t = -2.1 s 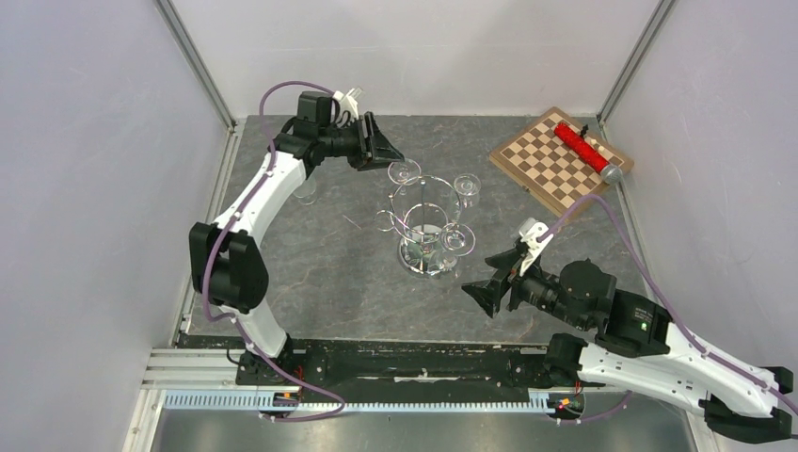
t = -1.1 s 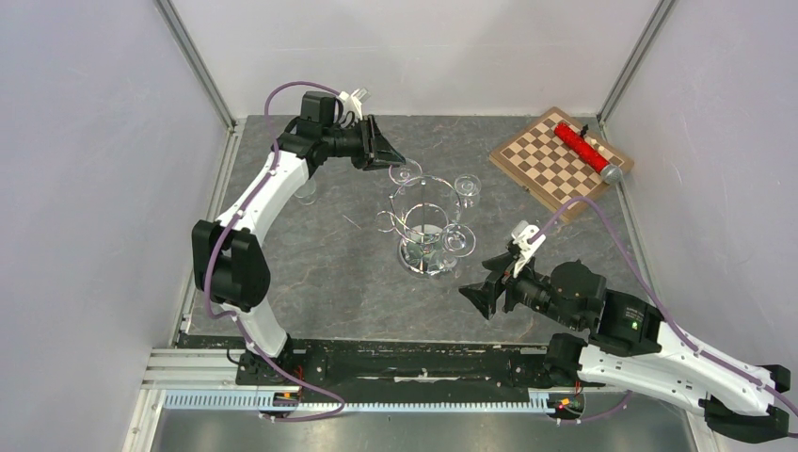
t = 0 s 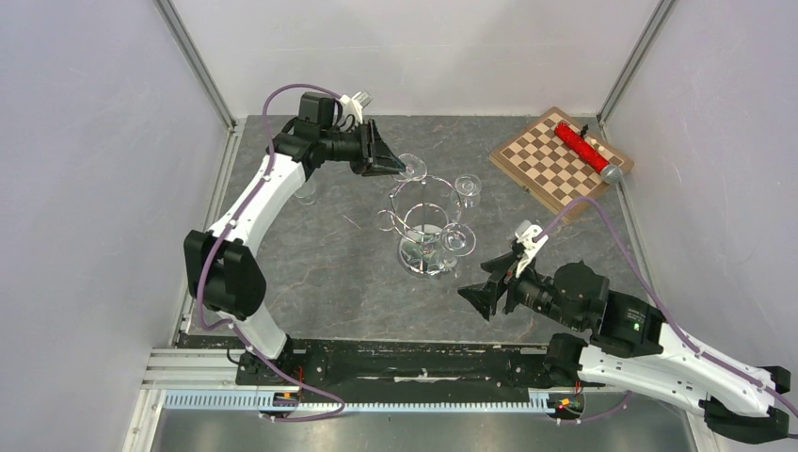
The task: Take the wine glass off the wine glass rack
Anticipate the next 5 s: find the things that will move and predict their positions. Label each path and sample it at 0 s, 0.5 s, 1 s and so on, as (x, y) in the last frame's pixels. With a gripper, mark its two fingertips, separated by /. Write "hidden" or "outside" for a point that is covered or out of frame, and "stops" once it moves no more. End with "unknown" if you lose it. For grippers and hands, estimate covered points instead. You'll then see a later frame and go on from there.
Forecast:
clear champagne flute: (408, 185) (407, 186) (407, 186) (405, 185) (396, 175) (385, 163) (374, 158) (390, 174) (406, 178) (416, 182) (417, 181)
robot's left gripper: (401, 171)/(405, 168) (403, 173)/(407, 171) (404, 172)/(404, 172) (404, 171)/(404, 171) (392, 158)/(392, 158) (382, 149)/(382, 149) (365, 151)/(365, 151) (392, 195)/(392, 195) (412, 226)/(412, 226) (426, 250)/(426, 250) (430, 256)/(430, 256)
robot's right gripper: (458, 288)/(479, 265) (459, 290)/(480, 267) (458, 292)/(479, 269) (457, 292)/(478, 269) (456, 290)/(477, 267) (456, 291)/(477, 267) (462, 283)/(484, 258) (457, 269)/(479, 241) (452, 238)/(476, 218) (437, 225)/(462, 210) (429, 215)/(450, 206)

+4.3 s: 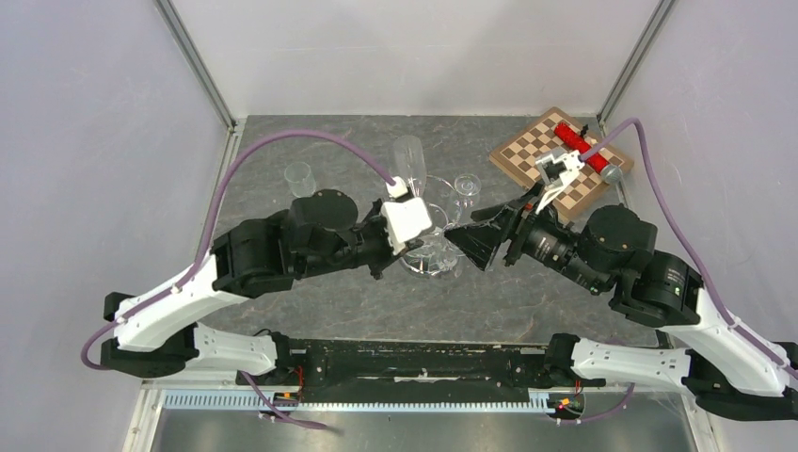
clear champagne flute: (413, 180) (419, 184) (414, 179) (408, 175) (408, 174) (427, 174) (464, 180) (474, 186) (463, 190) (449, 192) (444, 187)
robot's left gripper: (421, 240)/(421, 240) (429, 257)/(429, 257) (429, 253)/(429, 253) (429, 249)/(429, 249) (425, 248)/(430, 259) (423, 235)/(435, 261) (405, 197)/(421, 220) (395, 168)/(412, 183) (391, 162)/(401, 164) (397, 173)/(404, 173) (400, 177)/(404, 176)
robot's right gripper: (446, 228)/(470, 212) (427, 223)/(452, 211) (422, 217)/(439, 209) (410, 226)/(417, 222) (412, 226)/(413, 226) (437, 223)/(438, 223) (483, 217)/(484, 216) (501, 214)/(502, 213) (493, 208)/(494, 207) (479, 205)/(479, 204) (475, 200)/(476, 199)

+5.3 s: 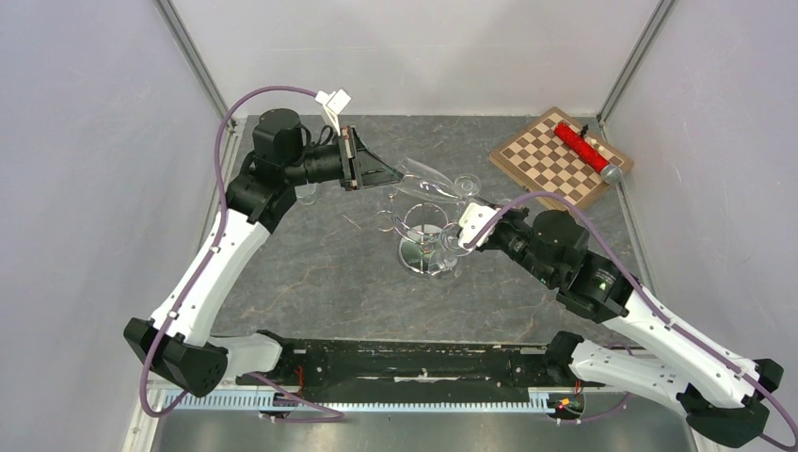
clear champagne flute: (441, 187) (441, 190) (437, 184) (407, 139) (344, 146) (306, 180) (296, 210) (288, 210) stops
robot's left gripper: (402, 178)/(403, 177) (401, 183)/(401, 183) (394, 173)/(394, 173) (359, 136)/(359, 136) (295, 137)/(295, 137) (273, 191)/(273, 191) (285, 210)/(285, 210) (270, 203)/(270, 203) (264, 199)/(264, 199) (264, 194)/(270, 192) (253, 191)/(278, 182)
robot's right gripper: (473, 200)/(474, 199) (470, 198)/(481, 181) (476, 197)/(498, 169) (497, 201)/(525, 172) (497, 208)/(527, 177) (474, 212)/(500, 183) (457, 240)/(479, 213) (452, 263)/(470, 237) (453, 270)/(471, 244) (463, 266)/(486, 239) (468, 259)/(497, 233)

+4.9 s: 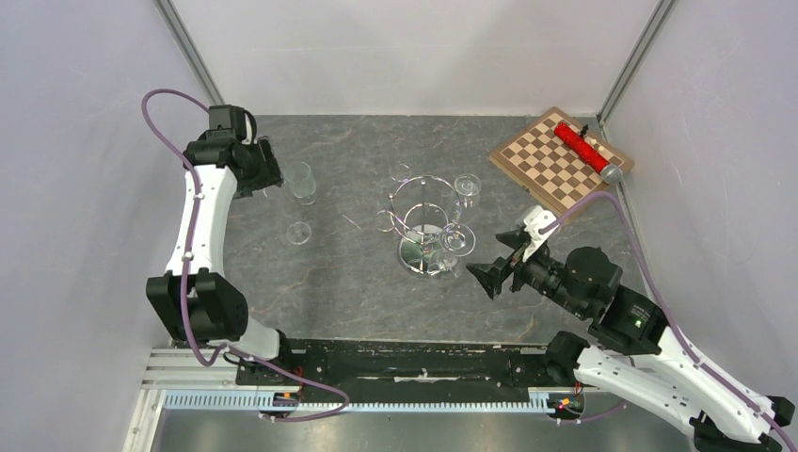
robot's left gripper: (253, 193)/(278, 184) (261, 186)/(287, 177) (308, 194)/(331, 193) (335, 208)/(356, 216) (345, 215)/(366, 227) (346, 221)/(368, 235) stops
robot's right gripper: (466, 263)/(493, 236) (469, 259)/(501, 240) (460, 248)/(488, 242) (463, 244)/(480, 247) (462, 247)/(473, 253) (458, 243)/(465, 248) (457, 241)/(463, 246) (459, 239)/(465, 243) (459, 238)/(462, 240) (459, 235)/(460, 236) (457, 233)/(458, 234)

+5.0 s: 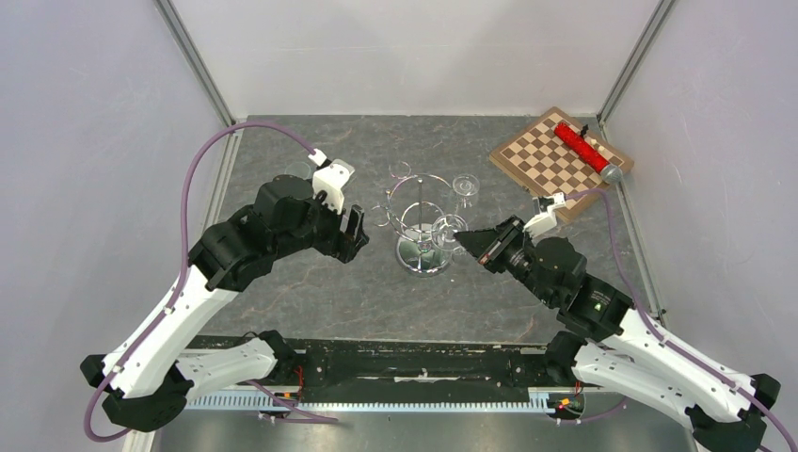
clear wine glass: (441, 241) (442, 246) (446, 251) (441, 264) (430, 272) (414, 281) (397, 276) (380, 271) (377, 269) (375, 271) (380, 278)
robot's left gripper: (341, 221)/(366, 238) (346, 224)/(372, 241) (359, 229)/(384, 246) (383, 247)/(404, 256) (386, 265)/(404, 268) (390, 281)/(406, 279) (389, 291)/(402, 287) (390, 294)/(396, 291) (390, 294)/(390, 294) (386, 297)/(386, 297) (385, 308)/(385, 308)
robot's right gripper: (457, 233)/(458, 234) (455, 244)/(456, 245) (456, 255)/(457, 255) (443, 284)/(444, 283) (434, 299)/(435, 297) (422, 312)/(422, 310) (408, 313)/(408, 310) (393, 320)/(393, 318) (387, 324)/(387, 321) (386, 329)/(386, 305) (395, 306)/(402, 275)

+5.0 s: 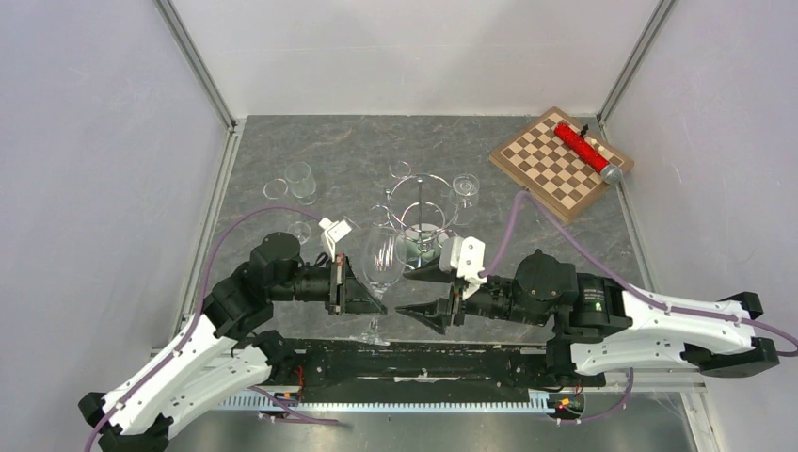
clear wine glass: (380, 278) (379, 288) (378, 291) (379, 295) (378, 298) (380, 299) (382, 300) (394, 298) (419, 294) (461, 284) (496, 262)
robot's left gripper: (385, 309)/(385, 309) (379, 316)/(379, 316) (375, 320)/(375, 320) (374, 324)/(374, 324) (375, 325)/(375, 325) (375, 326)/(375, 326) (378, 319)/(380, 324) (384, 312)/(387, 320) (387, 307)/(391, 315) (384, 296)/(389, 305) (373, 282)/(378, 292)
robot's right gripper: (395, 305)/(402, 275) (396, 253)/(406, 228) (407, 248)/(411, 229) (398, 265)/(398, 250) (402, 274)/(400, 265) (404, 277)/(404, 275) (404, 282)/(403, 280) (413, 288)/(413, 287) (428, 293)/(428, 292) (461, 282)/(461, 281) (500, 242)/(501, 241)

